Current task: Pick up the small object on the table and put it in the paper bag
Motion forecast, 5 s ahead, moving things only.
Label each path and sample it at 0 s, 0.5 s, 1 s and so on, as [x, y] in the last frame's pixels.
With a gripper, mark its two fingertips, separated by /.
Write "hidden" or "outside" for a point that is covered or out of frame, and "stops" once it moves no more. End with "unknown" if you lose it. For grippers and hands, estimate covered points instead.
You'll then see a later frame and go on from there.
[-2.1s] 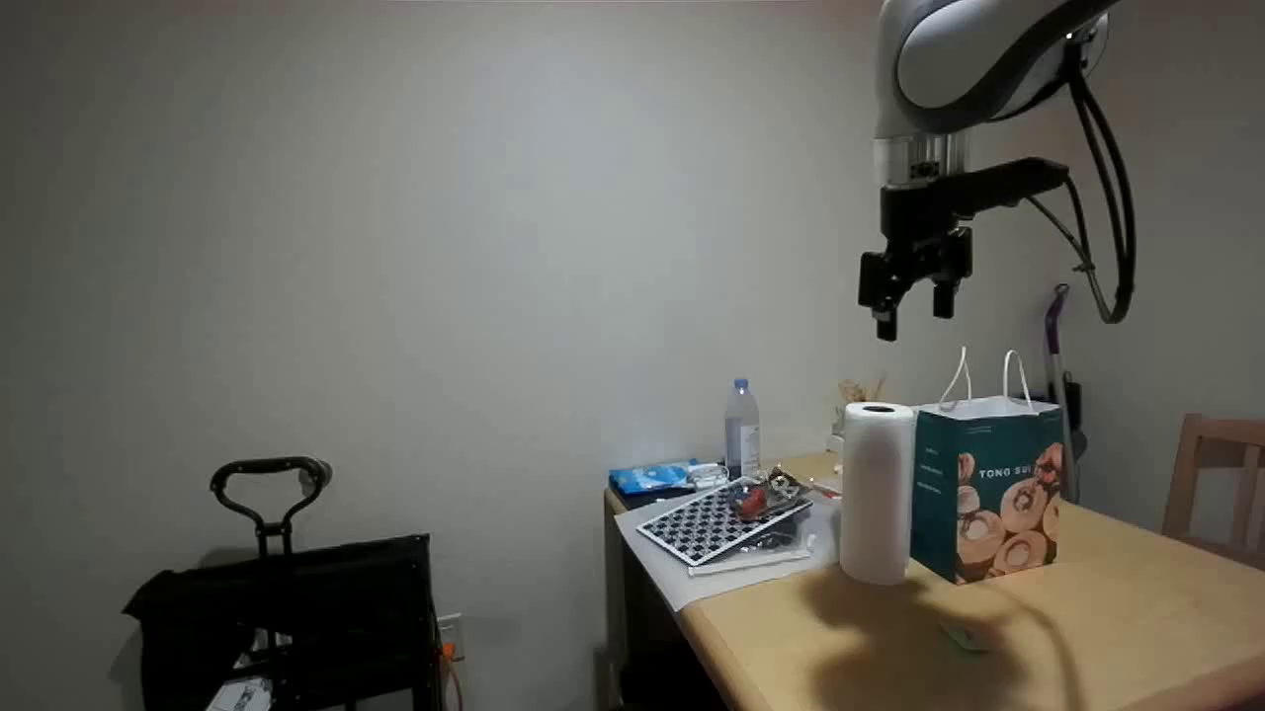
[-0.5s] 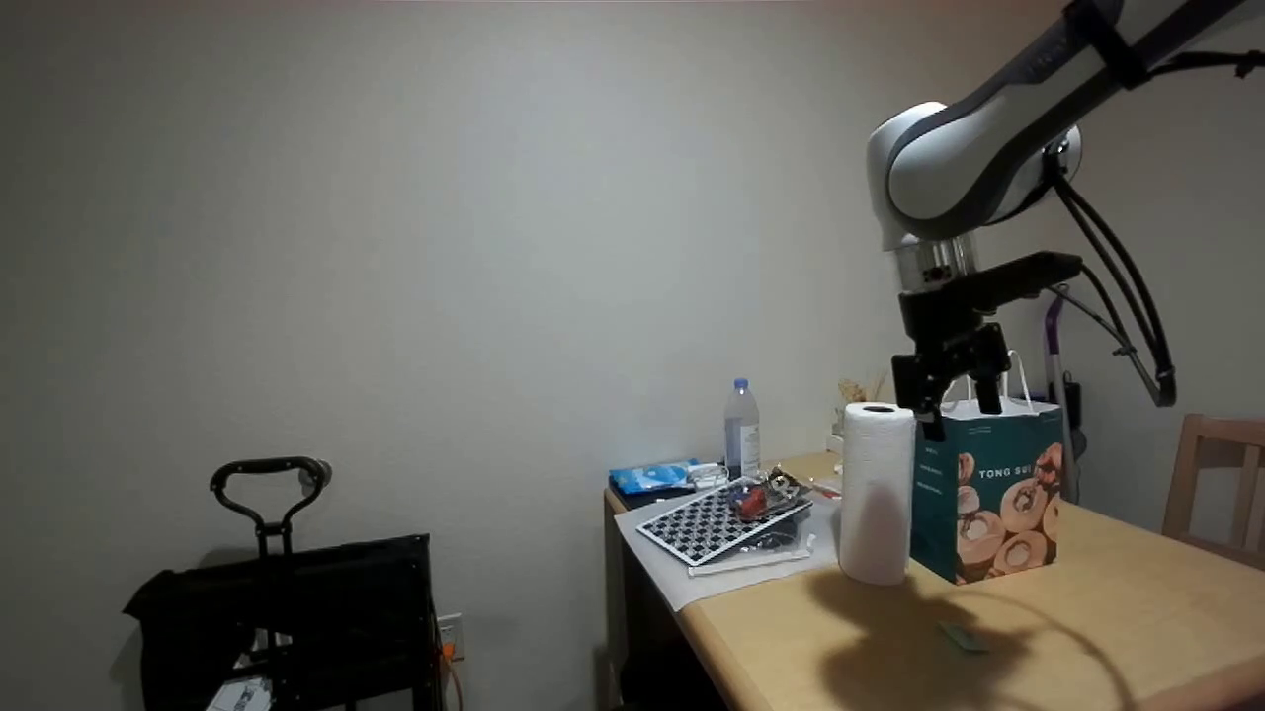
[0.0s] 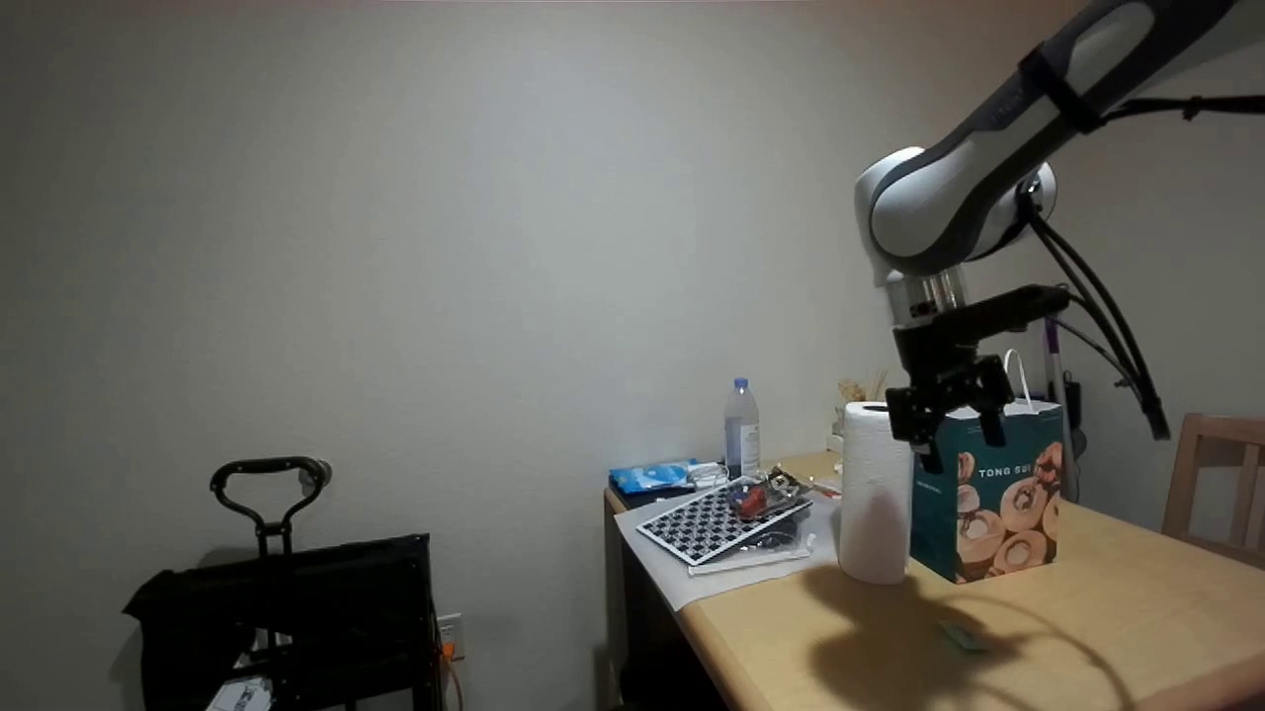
gripper: [996, 448]/[938, 473] [1013, 525]/[953, 551] [1005, 530]/[943, 553] [999, 591]/[933, 610] [1000, 596]/[928, 612] [1021, 636]/[943, 642] [1003, 625]/[929, 631] [996, 615]/[924, 620] [981, 611]/[913, 618] [990, 615]/[921, 625] [967, 635]/[919, 641]

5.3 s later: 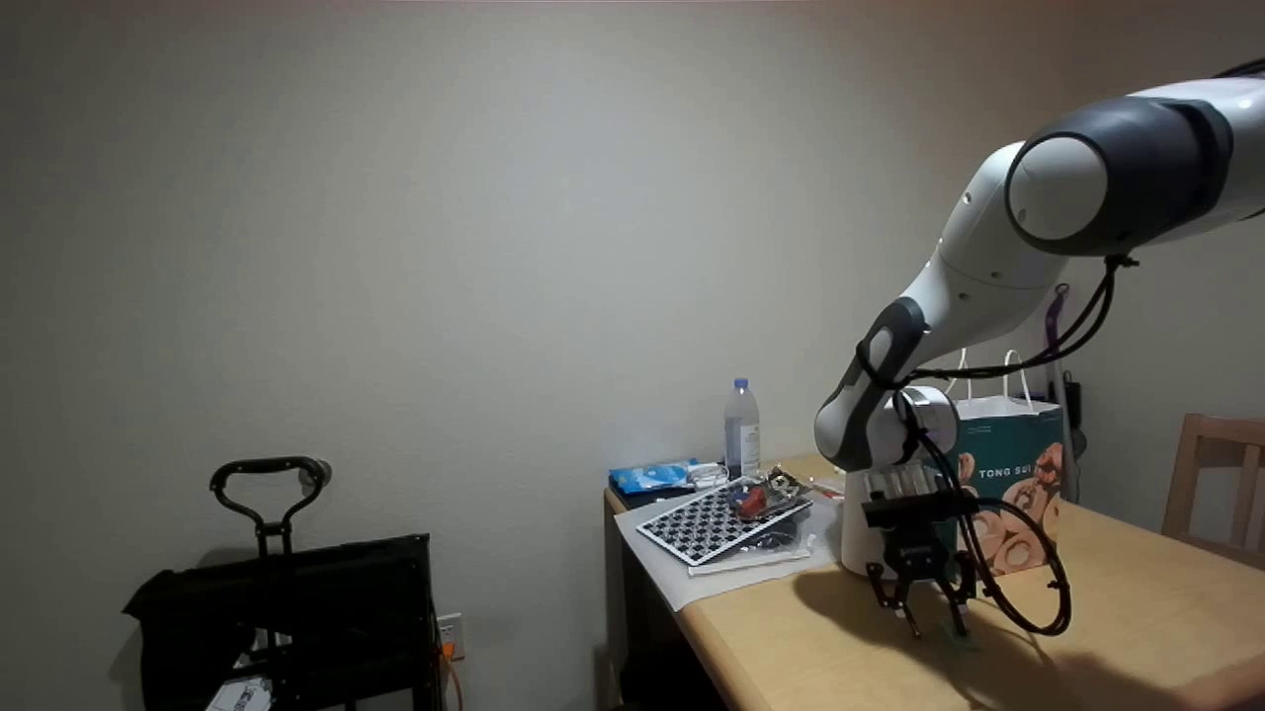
small flat green packet: [963, 638] [956, 635] [950, 632] [945, 622] [948, 581] [951, 540] [948, 513] [942, 458] [941, 380] [941, 370] [951, 374]
gripper: [960, 634]/[920, 638] [978, 625]/[909, 632] [984, 634]/[917, 639] [967, 652]/[928, 653] [938, 636]/[935, 636] [958, 577]/[958, 577] [970, 540]/[970, 540] [947, 479]/[947, 479] [946, 378]/[946, 378] [947, 381]/[947, 381] [946, 395]/[946, 395]

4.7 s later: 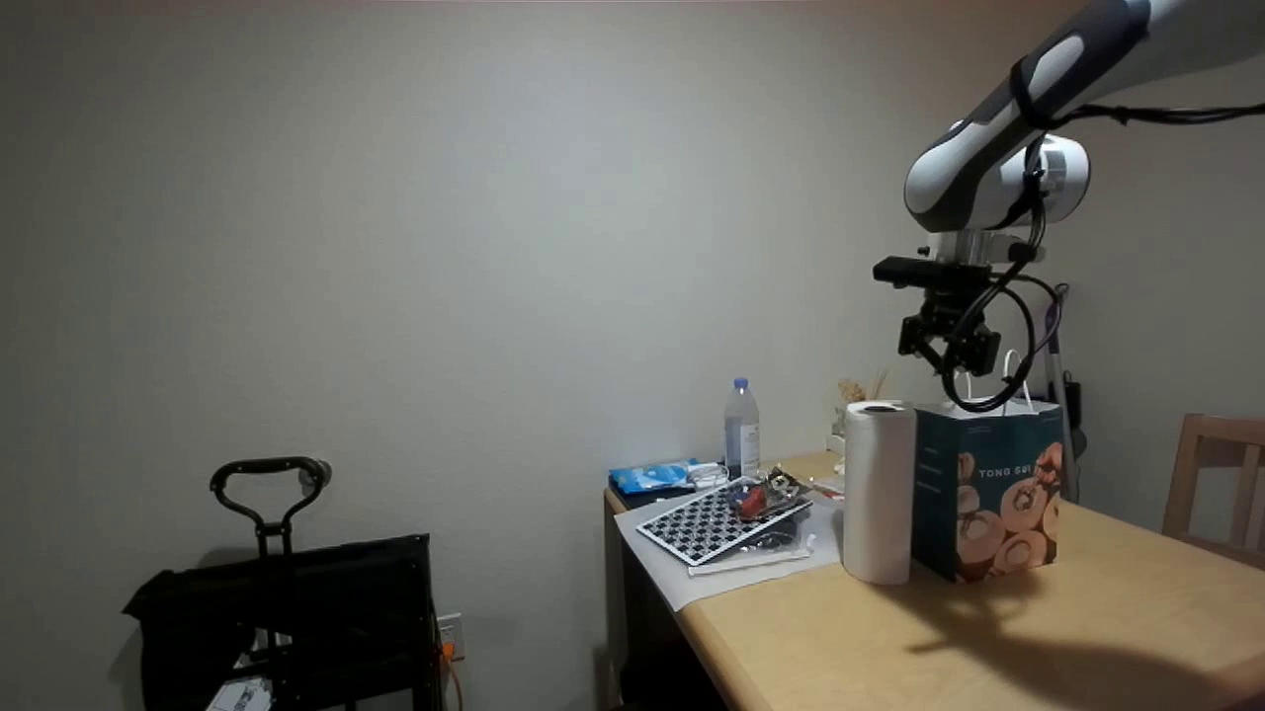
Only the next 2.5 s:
small flat green packet: [941, 371] [960, 376] [973, 377] [956, 380] hidden hidden
gripper: [940, 386]/[940, 386] [966, 399]/[966, 399] [973, 390]/[973, 390] [955, 383]/[954, 382] [966, 396]/[943, 386] [978, 395]/[935, 378]

